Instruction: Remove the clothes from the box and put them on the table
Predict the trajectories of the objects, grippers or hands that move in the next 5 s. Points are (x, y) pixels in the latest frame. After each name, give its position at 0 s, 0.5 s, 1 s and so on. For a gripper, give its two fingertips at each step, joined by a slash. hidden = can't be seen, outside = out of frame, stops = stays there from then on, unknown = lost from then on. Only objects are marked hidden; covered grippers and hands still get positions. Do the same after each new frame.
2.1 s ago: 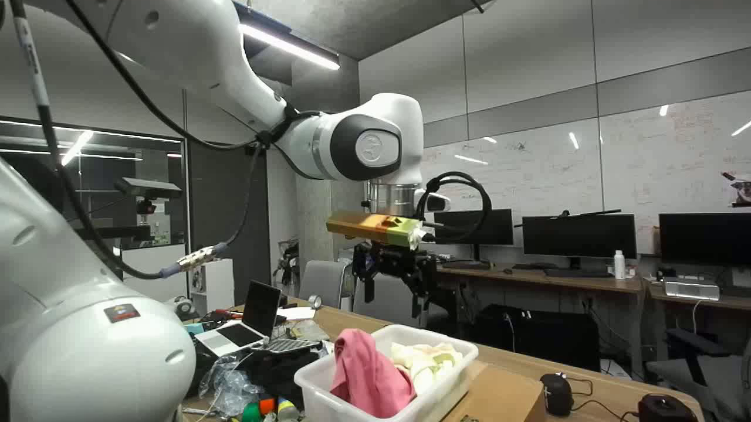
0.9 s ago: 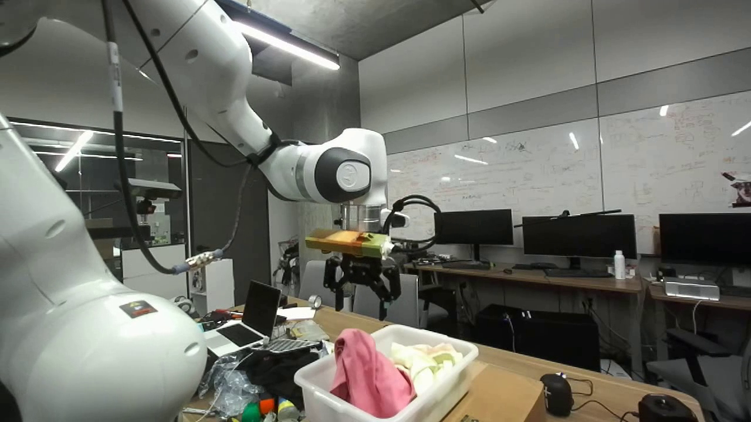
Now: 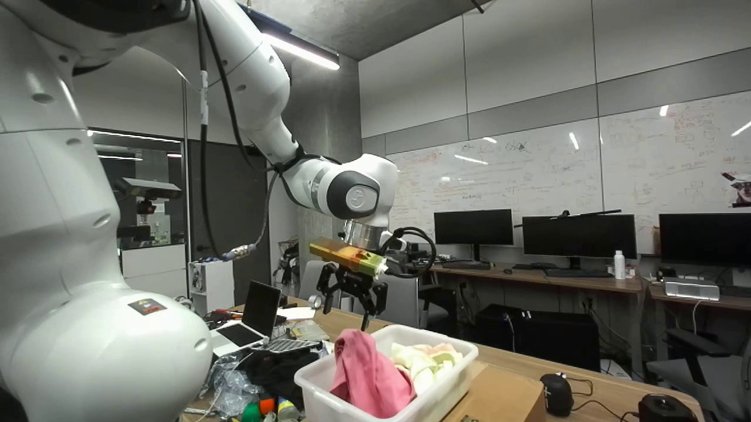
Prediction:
pink cloth: (368, 375) (368, 375) (368, 375) (368, 375) (368, 375) (368, 375) (369, 375) (371, 376) (373, 372) (383, 350) (393, 311)
gripper: (364, 329)/(329, 314) (367, 340)/(332, 325) (376, 351)/(341, 336) (371, 354)/(336, 337) (372, 351)/(339, 334) (371, 357)/(338, 339) (366, 363)/(338, 347) (365, 357)/(355, 352) (373, 349)/(369, 348) (386, 326)/(382, 325) (390, 284)/(386, 283)

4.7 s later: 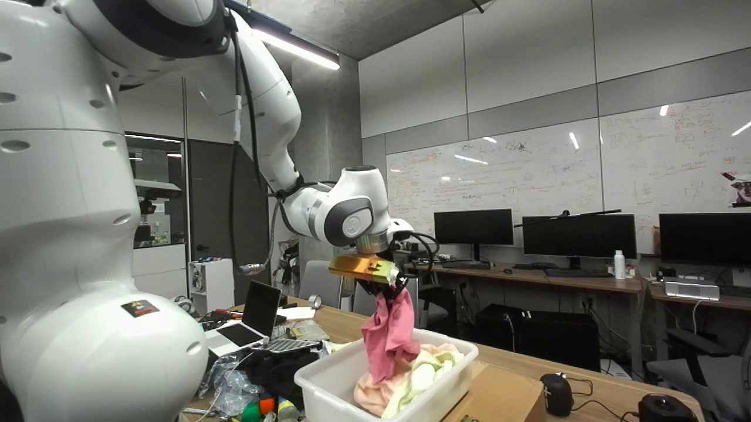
pink cloth: (390, 335) (396, 290) (362, 303) (325, 320) (300, 336) (287, 398) hidden hidden hidden hidden hidden
gripper: (389, 308)/(385, 308) (387, 267)/(383, 266) (352, 272)/(349, 272) (316, 294)/(312, 295) (295, 311)/(291, 312) (294, 316)/(281, 321) (325, 299)/(295, 310) (387, 283)/(355, 290) (414, 304)/(381, 303) (424, 331)/(394, 325) (427, 348)/(398, 339)

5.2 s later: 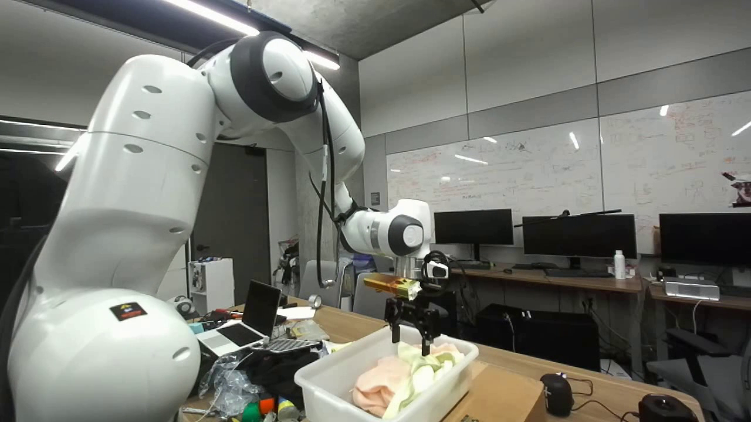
light green cloth: (419, 374) (419, 376) (419, 378) (419, 381) (419, 381) (419, 377) (420, 373) (423, 361) (425, 336) (415, 316) (398, 298)
gripper: (426, 354)/(398, 343) (428, 366)/(401, 353) (435, 372)/(408, 358) (435, 376)/(408, 362) (435, 377)/(414, 365) (428, 374)/(422, 371) (428, 365)/(426, 363) (443, 321)/(440, 319) (436, 281)/(433, 279) (413, 241)/(410, 240) (387, 221)/(384, 221)

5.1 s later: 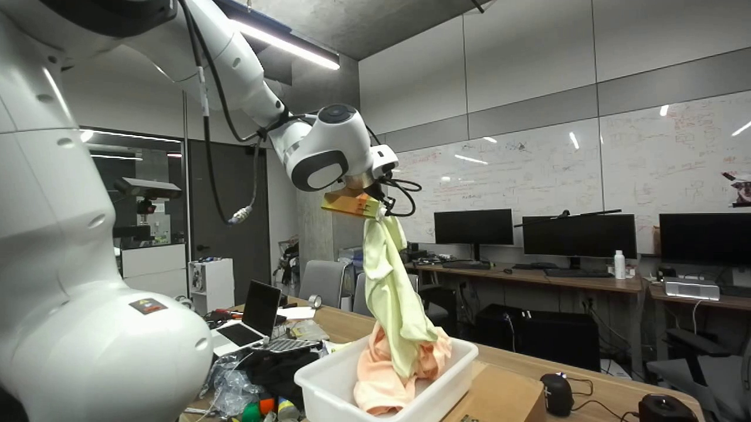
light green cloth: (393, 293) (369, 293) (333, 302) (309, 309) (310, 336) (311, 364) (319, 373) (331, 374) stops
gripper: (380, 220)/(377, 219) (345, 226)/(342, 226) (297, 244)/(294, 243) (277, 259)/(274, 259) (276, 279)/(273, 279) (276, 285)/(270, 286) (294, 283)/(270, 289) (331, 277)/(300, 284) (360, 292)/(328, 291) (364, 313)/(336, 307) (366, 326)/(340, 317)

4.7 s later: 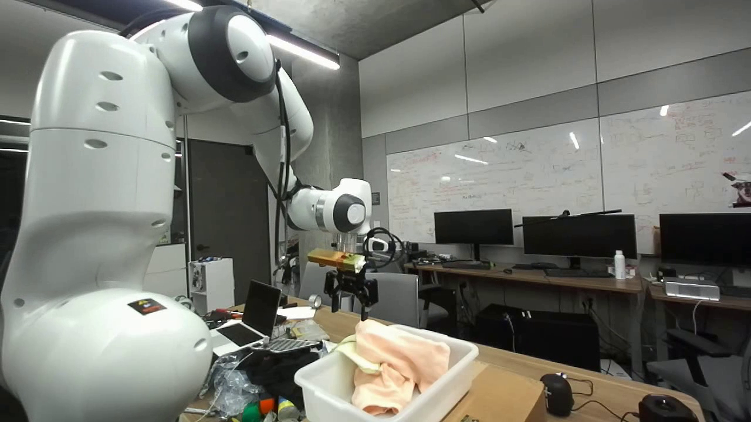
light green cloth: (331, 374) (331, 374) (331, 374) (331, 374) (332, 373) (334, 372) (338, 371) (341, 368) (344, 363) hidden hidden
peach cloth: (398, 366) (398, 366) (398, 366) (398, 366) (399, 367) (399, 369) (398, 371) (398, 371) (399, 364) (402, 338) (395, 314)
gripper: (364, 320)/(337, 312) (368, 327)/(342, 318) (375, 334)/(349, 325) (382, 339)/(357, 329) (390, 347)/(365, 336) (397, 351)/(371, 341) (400, 354)/(378, 346) (395, 354)/(387, 351) (397, 342)/(395, 340) (400, 297)/(397, 296) (387, 267)/(384, 266)

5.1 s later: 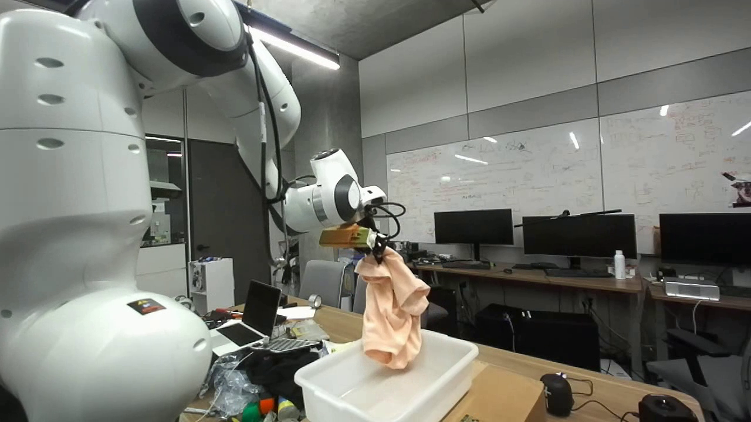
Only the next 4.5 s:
peach cloth: (392, 308) (359, 298) (304, 323) (292, 411) hidden hidden hidden hidden hidden hidden
gripper: (380, 262)/(377, 261) (339, 256)/(335, 257) (304, 272)/(301, 273) (306, 288)/(291, 293) (333, 277)/(303, 287) (397, 255)/(368, 267) (437, 248)/(405, 260) (450, 250)/(415, 263) (451, 285)/(408, 300) (460, 279)/(416, 305)

